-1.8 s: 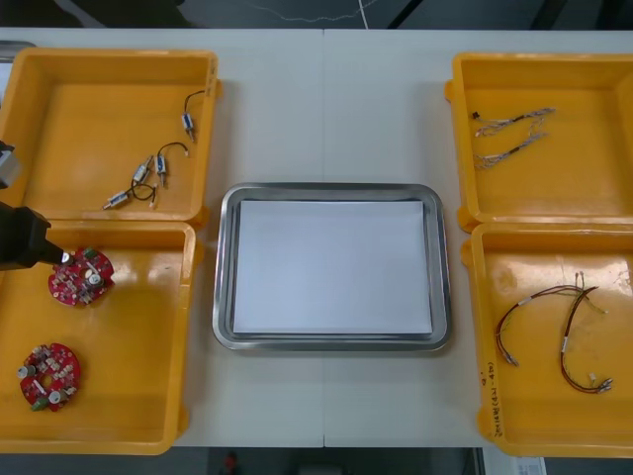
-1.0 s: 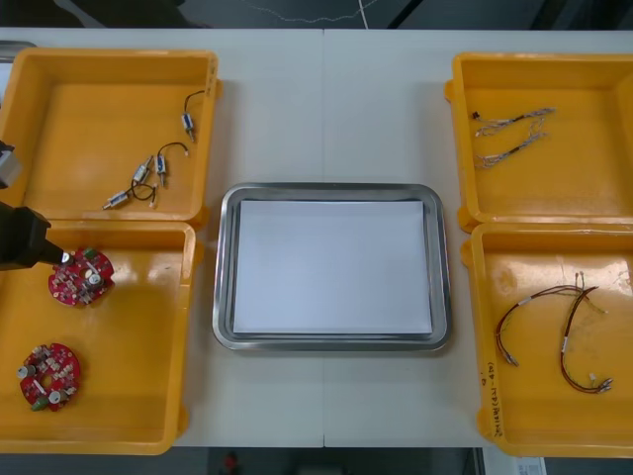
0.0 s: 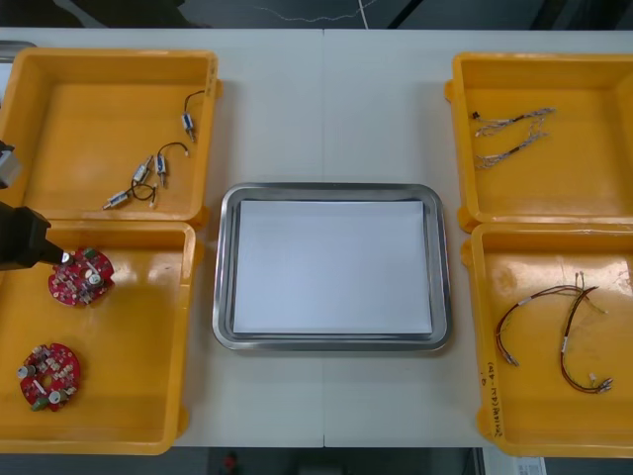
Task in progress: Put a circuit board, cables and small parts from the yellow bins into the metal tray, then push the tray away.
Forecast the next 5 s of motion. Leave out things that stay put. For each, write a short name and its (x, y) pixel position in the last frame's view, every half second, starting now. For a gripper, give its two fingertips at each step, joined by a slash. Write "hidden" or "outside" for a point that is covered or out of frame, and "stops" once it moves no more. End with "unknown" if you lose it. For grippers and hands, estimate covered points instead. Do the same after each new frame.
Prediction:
left gripper: (61, 253)/(60, 261) (61, 253)/(60, 261) (61, 253)/(60, 261) (62, 259)/(61, 267) (61, 270)/(59, 278) (42, 290)/(39, 299) (17, 332)/(0, 326) (14, 354)/(0, 346) (28, 366)/(0, 359) (37, 370)/(5, 364) (41, 373)/(10, 366)
right gripper: outside outside outside outside outside (631, 277)/(631, 283) (609, 317)/(631, 325) (579, 324)/(617, 333) (555, 327)/(594, 337) (545, 341)/(582, 349) (541, 344)/(577, 352)

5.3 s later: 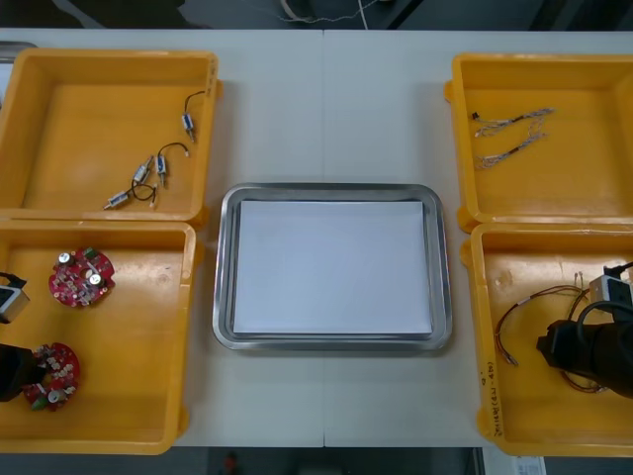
round red circuit board: (49, 377) (47, 366) (45, 370) (26, 364) (26, 314) (79, 276) (168, 272) (257, 267) (282, 273) (284, 290) (286, 301)
red and black cable: (569, 345) (568, 345) (606, 344) (631, 299) (626, 222) (629, 232) (619, 244) (609, 257) stops
left gripper: (44, 375)/(14, 368) (37, 369)/(26, 366) (33, 371)/(24, 368) (15, 365)/(6, 362) (14, 312)/(5, 309) (69, 273)/(60, 269) (158, 269)/(149, 265) (246, 265)/(237, 261) (270, 272)/(261, 268) (274, 289)/(265, 285) (276, 299)/(267, 295)
right gripper: (539, 343)/(576, 352) (557, 348)/(564, 350) (599, 346)/(605, 347) (631, 321)/(631, 322) outside (631, 256)/(631, 254) (623, 262)/(626, 260) (613, 268)/(619, 266) stops

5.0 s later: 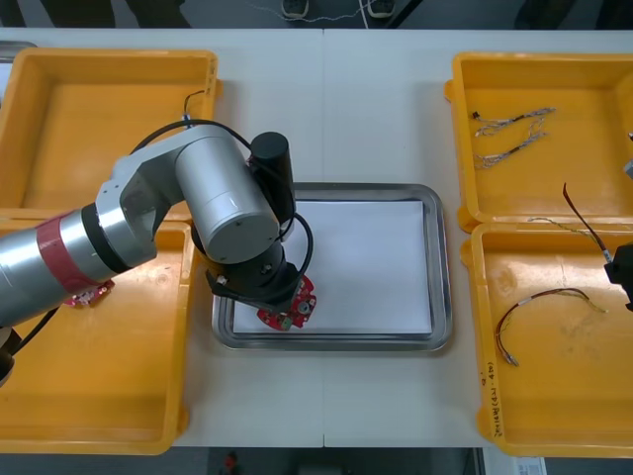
red and black cable: (609, 257) (609, 257) (595, 257) (572, 256) (539, 261) (467, 273) (418, 276) (389, 282) (376, 289) stops
left gripper: (276, 299)/(267, 295) (279, 298)/(253, 286) (273, 288)/(239, 274) (262, 273)/(225, 259) (252, 252)/(211, 239) (219, 213)/(176, 200) (175, 193)/(134, 181) (140, 188)/(103, 177) (126, 194)/(90, 183) stops
right gripper: (613, 268)/(619, 266) (613, 268)/(619, 266) (599, 268)/(605, 265) (576, 267)/(582, 264) (543, 272)/(549, 268) (471, 283)/(476, 278) (420, 286)/(425, 281) (389, 292)/(394, 286) (378, 299)/(382, 293) (375, 304)/(381, 292) (373, 310)/(390, 278)

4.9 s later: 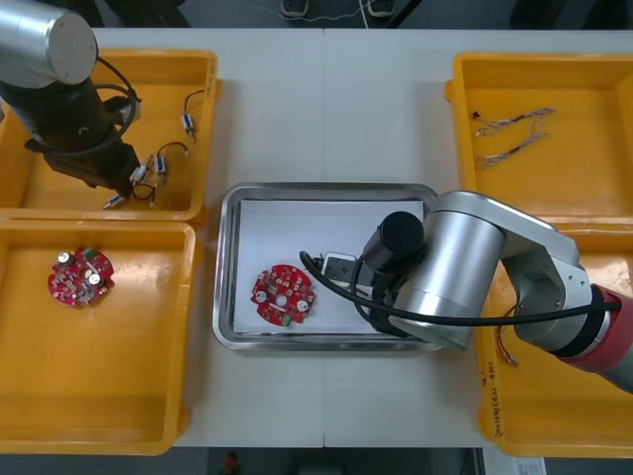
small silver solenoid with black wire: (122, 197) (122, 197) (122, 197) (122, 197) (122, 197) (124, 193) (125, 191) (129, 184) (142, 176) (154, 169) (173, 167)
small silver solenoid with black wire: (140, 176) (140, 176) (140, 176) (140, 176) (140, 176) (136, 166) (131, 161) stops
left gripper: (127, 196)/(92, 186) (118, 187)/(82, 179) (124, 194)/(90, 187) (131, 202)/(99, 193) (132, 206)/(102, 196) (125, 201)/(115, 196) (126, 199)/(117, 194) (132, 190)/(122, 185) (145, 182)/(135, 177) (158, 175)/(147, 170) (177, 173)/(166, 168)
right gripper: (370, 314)/(387, 282) (387, 297)/(405, 264) (444, 242)/(467, 210) (513, 168)/(546, 169) (559, 130)/(587, 124) (570, 106)/(610, 104) (561, 84)/(602, 102) (526, 89)/(557, 116) (516, 106)/(542, 133) (506, 122)/(526, 151) (497, 137)/(514, 166)

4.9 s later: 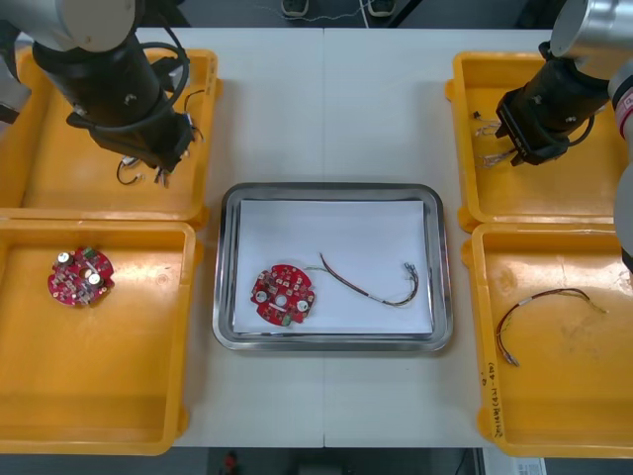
small silver solenoid with black wire: (164, 163) (208, 181) (240, 203) (255, 230) (259, 236) (263, 237) stops
thin white and purple wire harness: (511, 151) (511, 151) (512, 153) (513, 158) (517, 153) (531, 129) (542, 99) (529, 83) (493, 96) (457, 116) (423, 164)
left gripper: (168, 169)/(157, 164) (212, 187)/(201, 182) (244, 208)/(233, 203) (259, 235)/(248, 230) (262, 241)/(252, 236) (270, 244)/(248, 235) (272, 238)/(238, 227) (251, 217)/(215, 208) (215, 194)/(178, 184) (182, 175)/(146, 164) (161, 169)/(129, 155)
right gripper: (497, 136)/(514, 164) (497, 145)/(512, 174) (499, 153)/(510, 175) (504, 160)/(507, 166) (506, 155)/(510, 161) (523, 131)/(527, 137) (537, 98)/(541, 104) (524, 80)/(529, 86) (489, 89)/(494, 95) (455, 108)/(460, 112) (427, 162)/(432, 159)

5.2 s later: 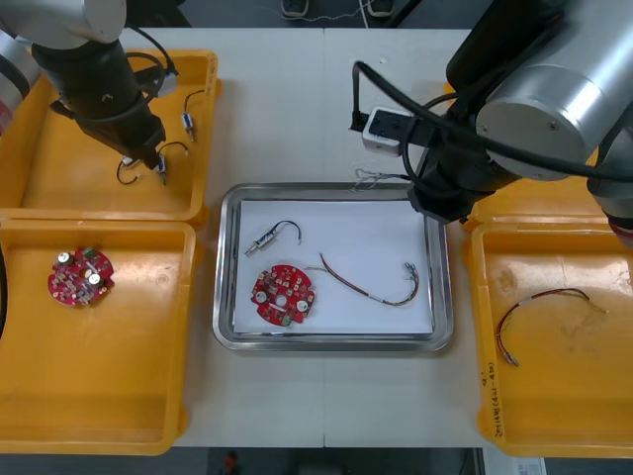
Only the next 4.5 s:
small silver solenoid with black wire: (131, 161) (131, 161) (131, 161) (131, 161) (130, 162) (131, 157) (128, 144) (154, 137) (205, 158) (258, 195)
thin white and purple wire harness: (409, 183) (396, 199) (383, 215) (370, 231) stops
left gripper: (153, 167)/(122, 151) (150, 169)/(121, 152) (146, 171)/(121, 152) (142, 172)/(121, 152) (137, 166)/(126, 156) (137, 158)/(127, 150) (134, 145)/(124, 137) (161, 138)/(151, 130) (212, 159)/(202, 151) (265, 196)/(255, 188)
right gripper: (415, 184)/(420, 178) (402, 200)/(407, 193) (389, 215)/(393, 208) (376, 231)/(379, 224) (375, 231)/(379, 222) (377, 240)/(384, 212) (398, 239)/(406, 203) (440, 192)/(470, 192) (531, 179)/(572, 188) (605, 217)/(620, 224)

